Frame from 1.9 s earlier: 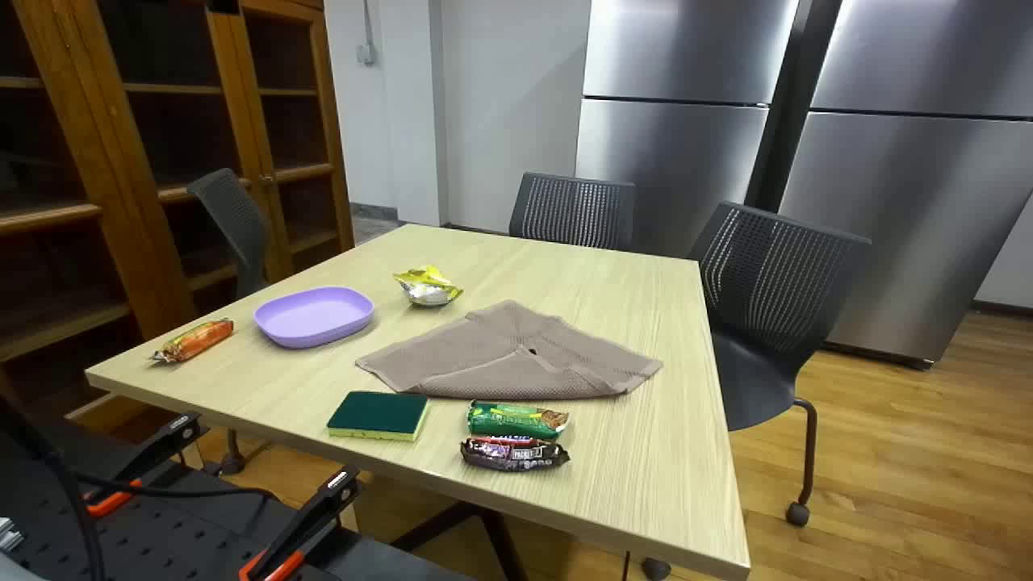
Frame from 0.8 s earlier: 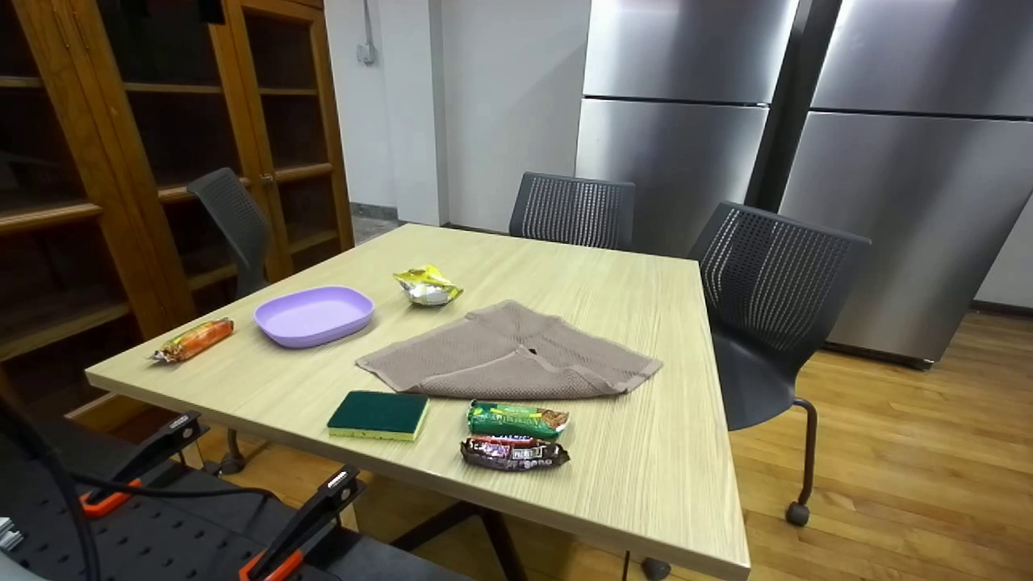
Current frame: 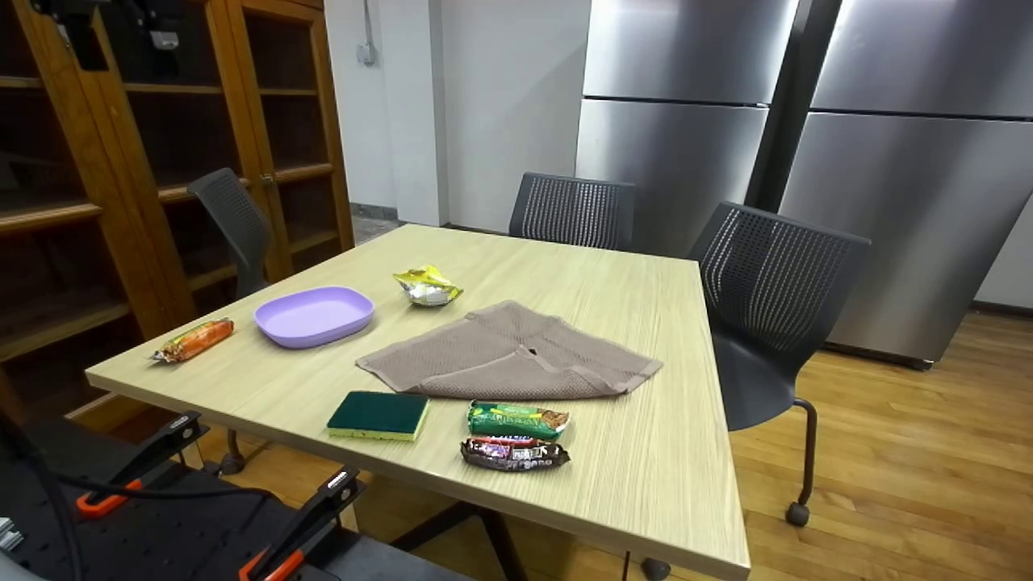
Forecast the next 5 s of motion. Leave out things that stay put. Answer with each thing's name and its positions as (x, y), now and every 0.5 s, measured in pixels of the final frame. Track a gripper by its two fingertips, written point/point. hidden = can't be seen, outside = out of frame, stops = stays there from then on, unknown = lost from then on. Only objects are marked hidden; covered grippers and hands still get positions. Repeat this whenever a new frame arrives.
gripper: (175, 75)/(103, 69) (162, 113)/(93, 106) (150, 154)/(79, 147) (144, 151)/(74, 145) (143, 149)/(74, 142) (150, 159)/(80, 154) (167, 184)/(96, 181) (173, 207)/(103, 202) (151, 224)/(78, 219) (147, 247)/(75, 242) (157, 273)/(91, 267)

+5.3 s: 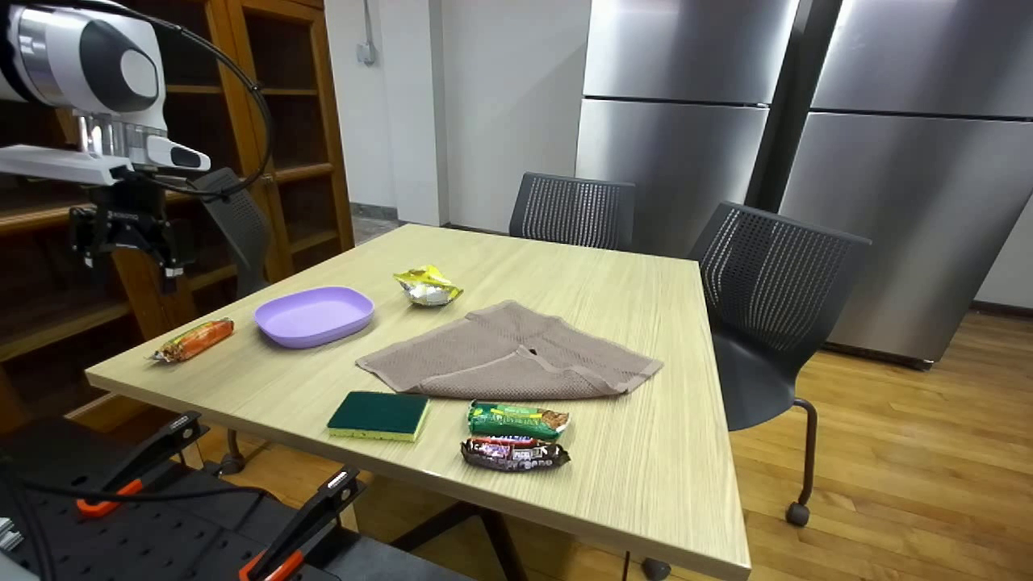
orange snack bar: (194, 341) (194, 341) (194, 341) (194, 341) (194, 341) (194, 341) (194, 341) (193, 339) (191, 336) (200, 320) (213, 299)
gripper: (170, 291)/(108, 283) (181, 312)/(125, 304) (184, 323)/(133, 315) (191, 328)/(145, 320) (202, 331)/(158, 323) (212, 333)/(170, 324) (221, 336)/(179, 328) (216, 341)/(192, 337) (211, 337)/(193, 334) (219, 322)/(201, 319) (234, 299)/(216, 295)

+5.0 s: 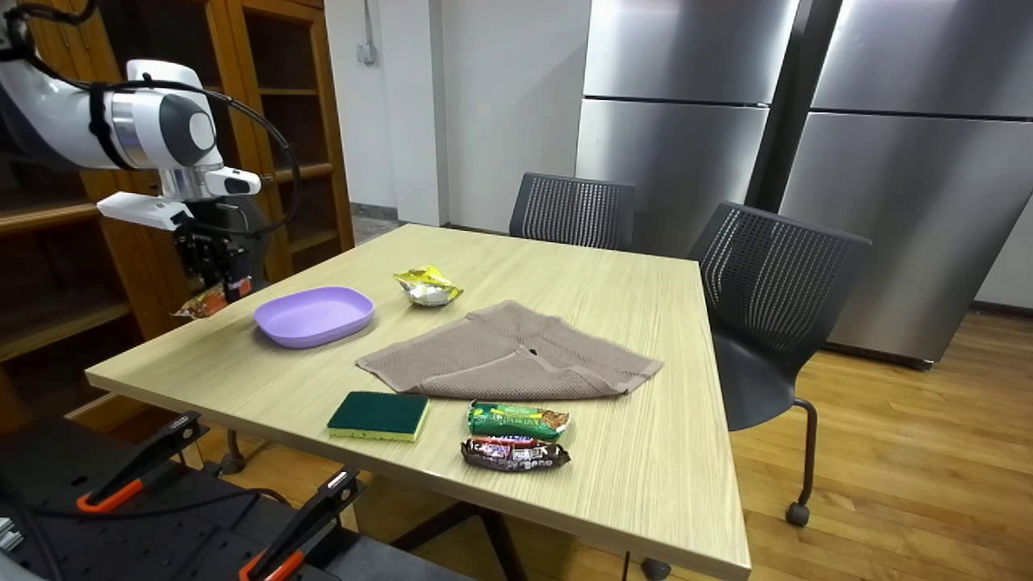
orange snack bar: (213, 299) (249, 285) (273, 286) (291, 293) (299, 299) (300, 302) (301, 306) stops
gripper: (234, 299)/(216, 295) (269, 285)/(252, 281) (293, 284)/(279, 279) (306, 295)/(294, 290) (312, 303)/(302, 296) (314, 305)/(304, 298) (314, 307)/(305, 300) (317, 303)/(300, 289) (320, 292)/(301, 275) (327, 288)/(304, 271) (348, 295)/(317, 276)

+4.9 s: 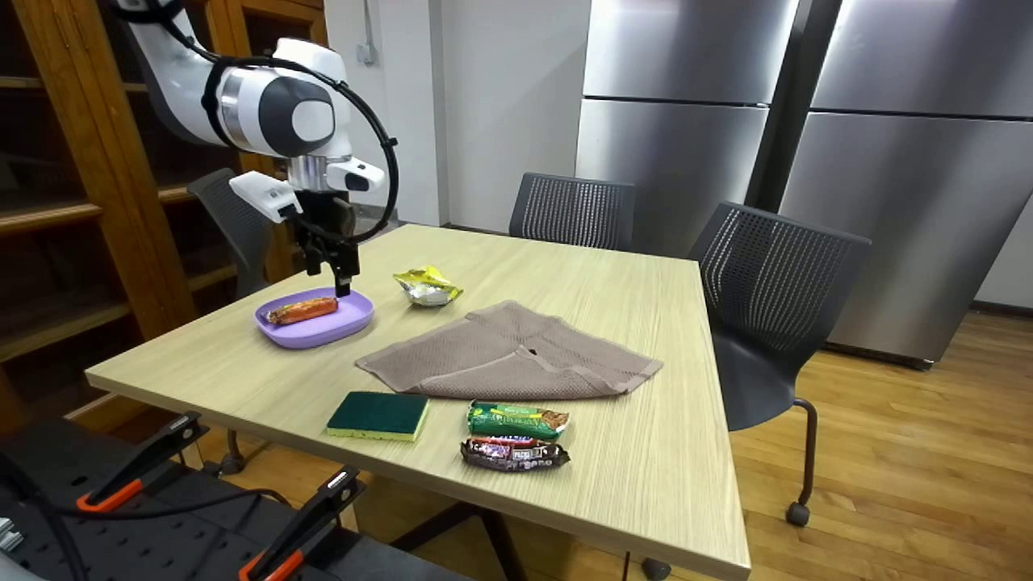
gripper: (344, 294)/(315, 275) (374, 303)/(338, 281) (403, 313)/(362, 290) (429, 326)/(388, 301) (454, 344)/(411, 318) (459, 358)/(417, 331) (459, 359)/(417, 331) (466, 352)/(429, 323) (495, 362)/(465, 330) (510, 385)/(486, 350) (516, 404)/(496, 367)

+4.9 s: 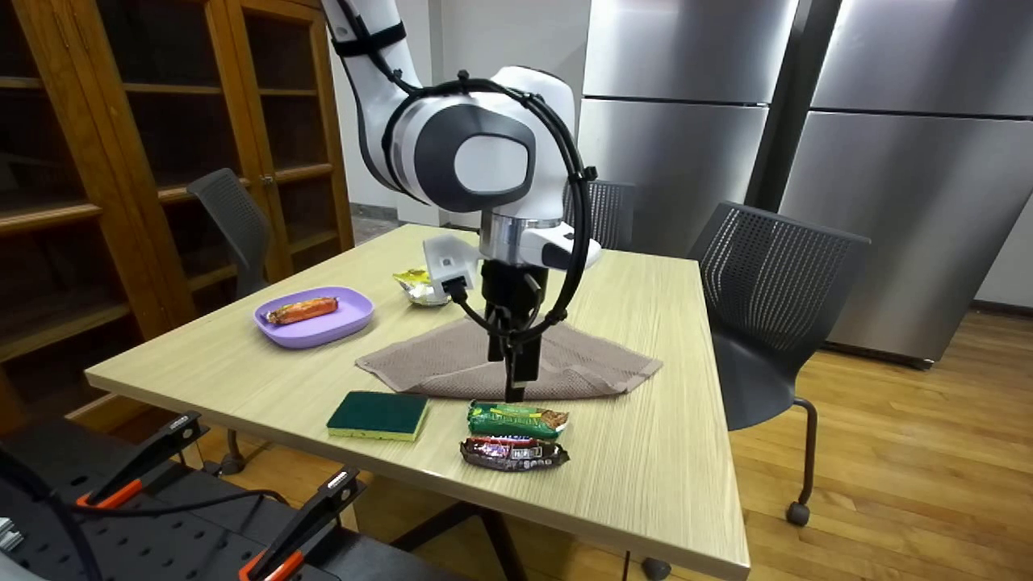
gripper: (515, 400)/(494, 363) (518, 418)/(500, 379) (516, 429)/(500, 389) (514, 431)/(501, 390) (516, 433)/(505, 390) (519, 433)/(510, 390) stops

